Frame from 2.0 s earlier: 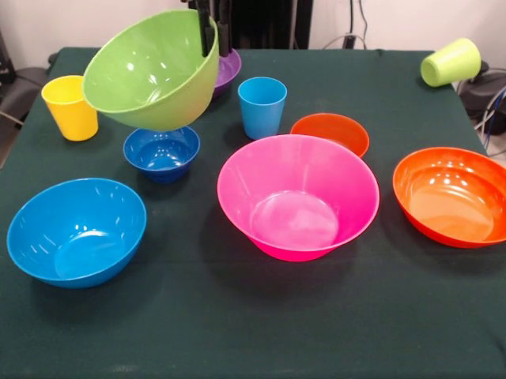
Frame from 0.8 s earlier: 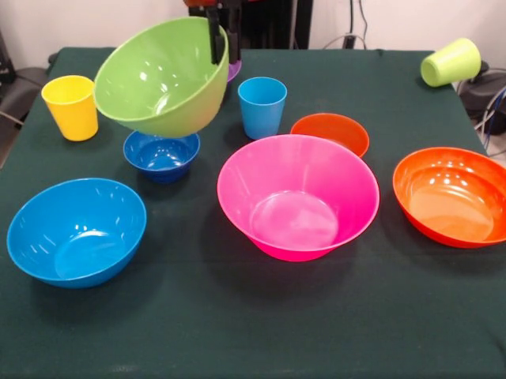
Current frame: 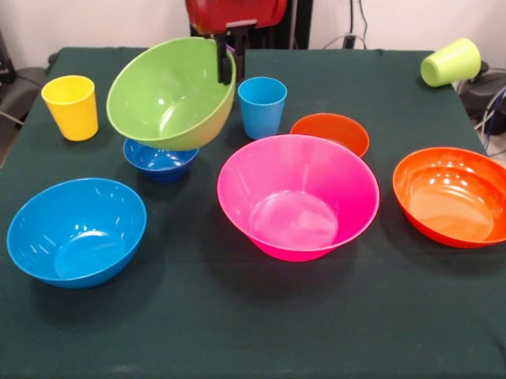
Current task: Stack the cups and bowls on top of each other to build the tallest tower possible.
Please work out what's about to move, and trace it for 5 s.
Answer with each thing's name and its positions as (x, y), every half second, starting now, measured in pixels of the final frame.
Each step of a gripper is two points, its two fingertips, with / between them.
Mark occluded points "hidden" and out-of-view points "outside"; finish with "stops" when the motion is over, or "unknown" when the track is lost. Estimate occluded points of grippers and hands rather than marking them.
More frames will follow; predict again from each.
green bowl: (172, 94) (145, 98) (139, 118) (149, 129) (130, 122) (119, 114) (123, 122) (125, 131) (126, 125) (125, 100) (125, 95)
gripper: (233, 81)/(233, 81) (208, 86)/(208, 86) (203, 110)/(203, 110) (217, 125)/(217, 125) (190, 114)/(190, 114) (182, 106)/(182, 106) (185, 113)/(185, 113) (184, 125)/(184, 125) (184, 116)/(184, 116) (184, 94)/(184, 94) (181, 89)/(181, 89)

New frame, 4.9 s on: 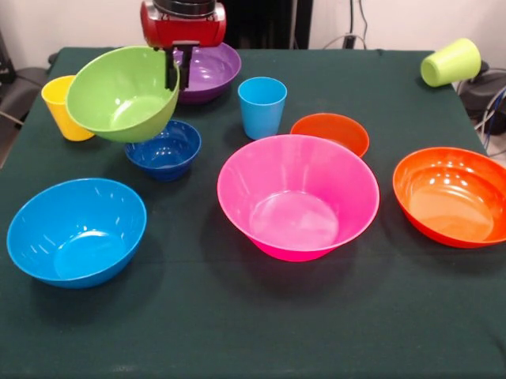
green bowl: (123, 95) (139, 100) (145, 108) (141, 107) (142, 105) (142, 105) (143, 106) (146, 108) (160, 114) (171, 115) (171, 117)
small dark blue bowl: (164, 150) (161, 148) (162, 147) (156, 146) (156, 143) (155, 143) (156, 143) (158, 144) (167, 146) (175, 146) (176, 146)
gripper: (181, 89)/(181, 89) (194, 95)/(194, 95) (201, 102)/(201, 102) (194, 100)/(194, 100) (196, 103)/(196, 103) (196, 106)/(196, 106) (198, 107)/(198, 107) (201, 107)/(201, 107) (214, 109)/(214, 109) (226, 109)/(226, 109) (221, 112)/(221, 112)

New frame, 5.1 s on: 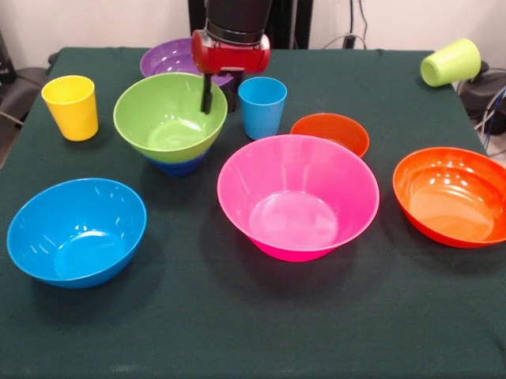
green bowl: (171, 118) (171, 118) (173, 118) (167, 119) (156, 121) (159, 122) (163, 122) (165, 122) (169, 124) (172, 125) (173, 125)
gripper: (225, 113)/(217, 113) (229, 116)/(204, 116) (227, 117)/(202, 117) (212, 113)/(186, 112) (211, 110)/(182, 108) (216, 109)/(188, 107) (221, 109)/(193, 108) (223, 107)/(194, 106) stops

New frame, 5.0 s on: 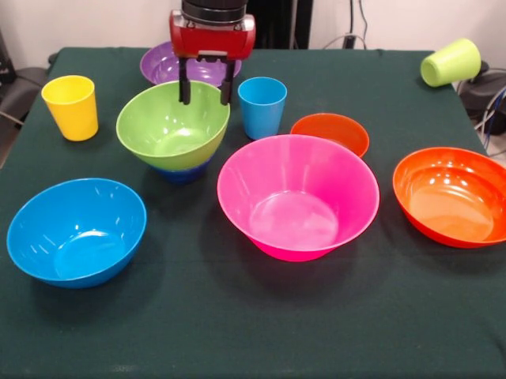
large pink bowl: (298, 197) (298, 197) (298, 197) (298, 197) (298, 197) (298, 197) (298, 197) (296, 195) (290, 191) stops
gripper: (223, 104)/(194, 103) (236, 102)/(206, 102) (246, 90)/(216, 90) (269, 84)/(238, 85) (326, 81)/(296, 84) (353, 90)/(325, 94) (365, 121)/(338, 126) (376, 138)/(349, 143) (381, 141)/(354, 147) (389, 140)/(362, 146) (407, 137)/(380, 144)

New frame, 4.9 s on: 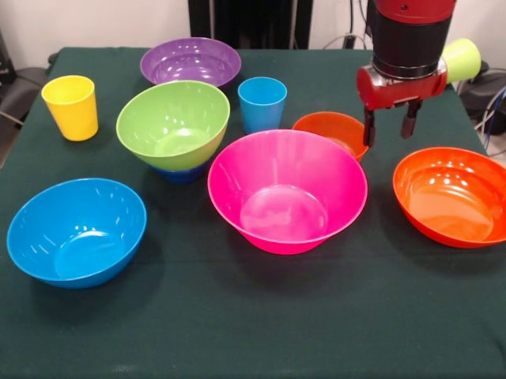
large orange bowl: (456, 197) (456, 197) (456, 197) (456, 197) (452, 186) (453, 180) (455, 180) (463, 193) stops
gripper: (405, 138)/(377, 144) (412, 134)/(384, 139) (417, 140)/(388, 140) (431, 151)/(401, 146) (429, 156)/(402, 148) (415, 160)/(390, 150) (418, 162)/(393, 152) (423, 161)/(397, 151) (425, 161)/(398, 151) (431, 171)/(405, 160) (441, 173)/(414, 163)

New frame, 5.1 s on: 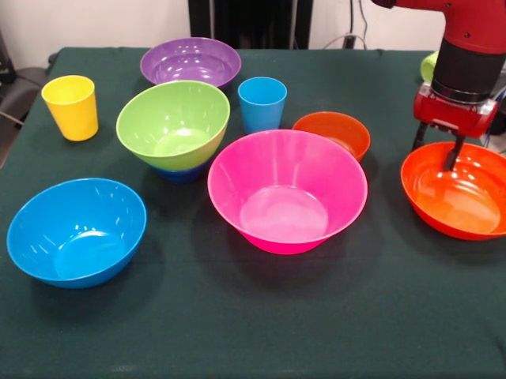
large orange bowl: (464, 191) (475, 193) (484, 194) (501, 180) (488, 148) (460, 133) (437, 108) (423, 92) (419, 68) (406, 60) (391, 60)
gripper: (442, 171)/(419, 163) (441, 172)/(433, 169) (440, 172)/(435, 170) (457, 151)/(457, 151) (440, 120)/(440, 120) (408, 100)/(408, 100) (381, 75)/(381, 75) (365, 63)/(365, 63) (355, 50)/(355, 50) (336, 48)/(336, 48) (317, 49)/(317, 49)

